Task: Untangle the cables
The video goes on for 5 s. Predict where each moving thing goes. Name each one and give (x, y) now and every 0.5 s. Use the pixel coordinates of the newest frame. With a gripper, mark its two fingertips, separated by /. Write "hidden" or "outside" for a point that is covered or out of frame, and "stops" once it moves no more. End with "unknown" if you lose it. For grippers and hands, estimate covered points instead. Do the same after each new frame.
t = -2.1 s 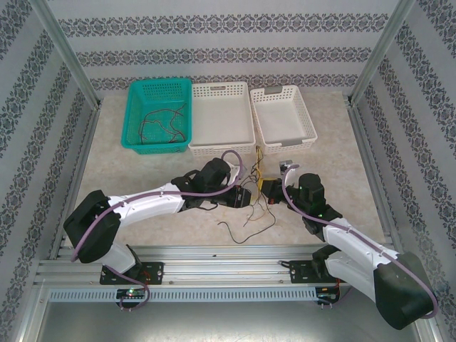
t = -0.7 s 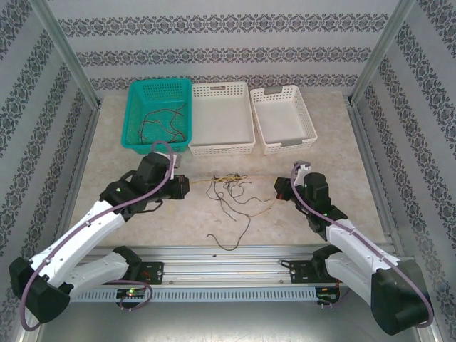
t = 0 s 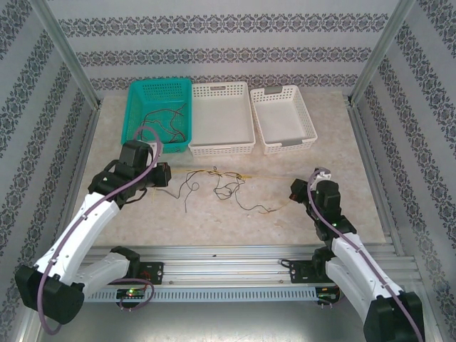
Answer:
black cable: (196, 181) (207, 177) (207, 185) (209, 187) (220, 188) (264, 183) (298, 173) (299, 151) (290, 120) (285, 109) (284, 111)
black cable: (208, 185) (219, 178) (225, 178) (226, 178) (226, 178) (225, 177) (222, 178) stops
black cable: (238, 191) (242, 185) (240, 182) (240, 182) (241, 181) (242, 183) (242, 179) stops
yellow cable: (196, 175) (206, 167) (209, 170) (212, 170) (211, 169) (206, 166) (203, 164) (202, 165) (202, 168) stops
yellow cable: (260, 185) (262, 182) (259, 175) (258, 175) (258, 175) (256, 171) (256, 168) (256, 167) (257, 166) (259, 166) (261, 167)
robot's left gripper: (167, 171)/(168, 171) (185, 168)/(186, 168) (194, 171)/(195, 171) (197, 172)/(198, 172) (196, 171)/(197, 171) (187, 171)/(188, 171) (180, 171)/(180, 171) (178, 172)/(179, 172) (183, 174)/(184, 174) stops
robot's right gripper: (295, 180)/(295, 180) (284, 186)/(286, 187) (255, 177)/(265, 176) (213, 186)/(222, 183) (223, 177)/(223, 177) (275, 175)/(275, 175) (308, 167)/(308, 167) (310, 132)/(310, 132) (291, 98)/(291, 98) (294, 75)/(294, 75) (291, 78)/(291, 78)

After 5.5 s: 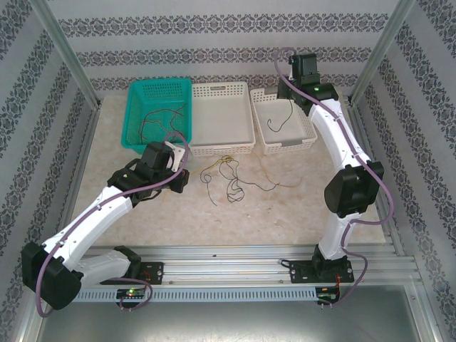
black cable: (284, 113) (281, 120) (279, 126) (277, 124) stops
black cable: (222, 180) (222, 180) (222, 180) (222, 180) (222, 180) (222, 180) (222, 180) (222, 180) (231, 178) (242, 176) (264, 171)
black cable: (242, 176) (242, 176) (242, 176) (242, 176) (242, 176) (242, 176) (242, 176) (242, 176) (246, 177) (251, 179) (267, 175)
yellow cable: (203, 170) (203, 170) (203, 170) (203, 170) (203, 170) (203, 170) (203, 170) (203, 170) (207, 170) (211, 171) (217, 171)
yellow cable: (263, 168) (263, 168) (263, 168) (263, 168) (263, 168) (263, 168) (263, 168) (263, 168) (262, 167) (262, 166) (256, 162)
robot's right gripper: (289, 85)/(289, 85) (283, 93)/(283, 93) (272, 122)/(272, 122) (274, 132)/(274, 132) (272, 128)/(278, 129) (271, 113)/(283, 116) (230, 162)/(241, 160) (220, 179)/(233, 175) (226, 173)/(226, 173) (263, 163)/(263, 163) (308, 157)/(308, 157)

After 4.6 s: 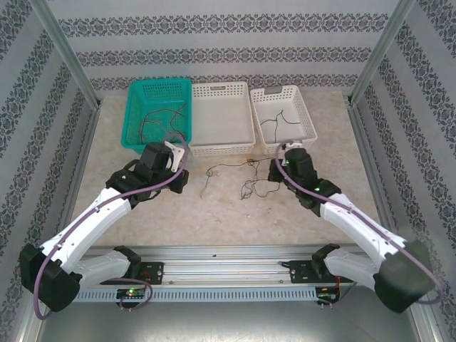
black cable: (244, 176) (267, 171) (280, 173) (294, 175) (306, 175) (328, 178) (369, 189) (340, 170) (299, 147) (297, 115) (294, 110)
black cable: (252, 180) (265, 175) (254, 175) (247, 176) (240, 178) (232, 178) (223, 180) (213, 175) stops
yellow cable: (212, 171) (216, 171) (211, 172) (206, 173) (204, 174) (200, 173) (195, 172) stops
yellow cable: (261, 165) (254, 163) (244, 165) (239, 166) (232, 168) (228, 170) (229, 167) (226, 157) stops
robot's left gripper: (185, 175)/(186, 175) (184, 175)/(185, 176) (175, 175)/(176, 175) (168, 174)/(169, 174) (167, 175)/(168, 175) (164, 175)/(165, 175) (161, 176)/(162, 176) (169, 176)/(170, 176) (173, 175)/(174, 176) stops
robot's right gripper: (273, 162)/(273, 162) (314, 157)/(314, 157) (336, 161)/(336, 161) (356, 165)/(356, 165) (382, 165)/(382, 165) (391, 164)/(391, 164) (406, 162)/(406, 162) (353, 142)/(353, 142) (322, 115)/(322, 115) (312, 86)/(312, 86) (301, 67)/(301, 67)

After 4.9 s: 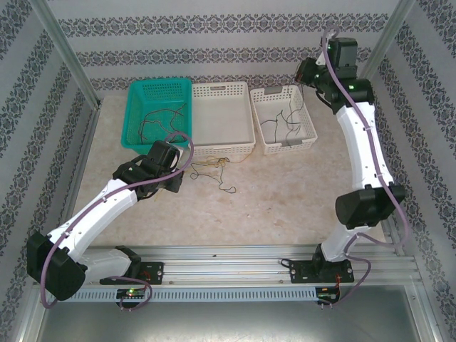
black cable: (296, 108) (285, 117) (279, 123) (280, 124) stops
black cable: (214, 176) (215, 176) (215, 176) (216, 176) (217, 176) (221, 177) (226, 177) (227, 179) stops
yellow cable: (196, 169) (196, 169) (197, 170) (197, 170) (198, 170) (203, 174) (209, 178) stops
yellow cable: (227, 157) (227, 157) (227, 157) (227, 157) (228, 158) (234, 161) (241, 165) stops
robot's left gripper: (175, 176)/(175, 176) (175, 176)/(176, 176) (176, 176)/(176, 177) (176, 176)/(176, 177) (178, 178)/(178, 178) (184, 180)/(185, 181) (191, 182)/(192, 183) stops
robot's right gripper: (303, 69)/(303, 69) (293, 78)/(293, 78) (283, 108)/(283, 108) (284, 111)/(288, 112) (273, 112)/(286, 115) (231, 175)/(244, 172) (209, 196)/(221, 190) (213, 187)/(224, 183) (223, 182)/(223, 182) (229, 190)/(236, 188) (214, 188)/(224, 185)

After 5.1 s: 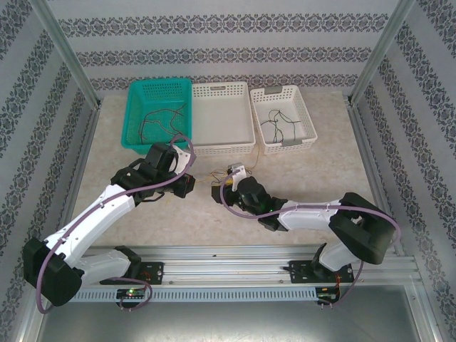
black cable: (228, 181) (229, 181) (233, 184) (250, 186) (273, 183) (294, 184) (310, 185) (316, 161) (324, 126) (307, 101) (293, 106)
yellow cable: (211, 179) (211, 179) (210, 178) (209, 179) (206, 177) (199, 173) (192, 171) (194, 172) (196, 172) (198, 172) (201, 172)
robot's left gripper: (193, 182)/(193, 183) (193, 182)/(193, 183) (193, 182)/(193, 183) (186, 179)/(186, 179) (178, 178)/(179, 179) (165, 174)/(166, 174) (161, 175)/(162, 176) (170, 180)/(170, 180) (172, 181)/(173, 181) (176, 183)/(176, 184) (177, 184)/(178, 184)
robot's right gripper: (213, 186)/(222, 183) (216, 180)/(218, 179) (228, 184)/(228, 184) (282, 181)/(282, 181) (321, 178)/(321, 178) (355, 173)/(355, 173) (348, 164)/(348, 164) (348, 130)/(348, 130) (349, 68)/(349, 68) (332, 29)/(332, 29) (311, 24)/(311, 24)

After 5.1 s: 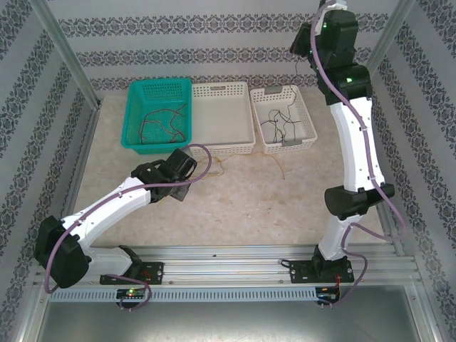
black cable: (291, 107) (289, 116) (287, 126) (287, 132) stops
yellow cable: (201, 172) (201, 173) (202, 173) (202, 173) (203, 174) (209, 181) (218, 187) (224, 186) (222, 191) (225, 200) (231, 207)
yellow cable: (246, 158) (246, 158) (246, 158) (247, 158) (248, 158) (251, 161) (249, 166) (246, 171) (244, 172) (237, 174) (229, 176)
robot's left gripper: (177, 184)/(178, 184) (177, 184)/(178, 185) (178, 185)/(179, 185) (179, 185)/(179, 185) (179, 185)/(180, 186) (192, 190)/(192, 191) (196, 200)/(196, 200) (203, 204)/(204, 204) (201, 209)/(202, 209) (198, 210)/(210, 211) (196, 208)/(212, 212)
robot's right gripper: (306, 29)/(306, 29) (299, 82)/(299, 82) (294, 107)/(294, 107) (287, 118)/(291, 119) (278, 116)/(288, 118) (249, 153)/(262, 155) (248, 192)/(261, 193) (246, 191)/(259, 197) (238, 187)/(248, 191) (241, 186)/(241, 186) (238, 187)/(238, 187)

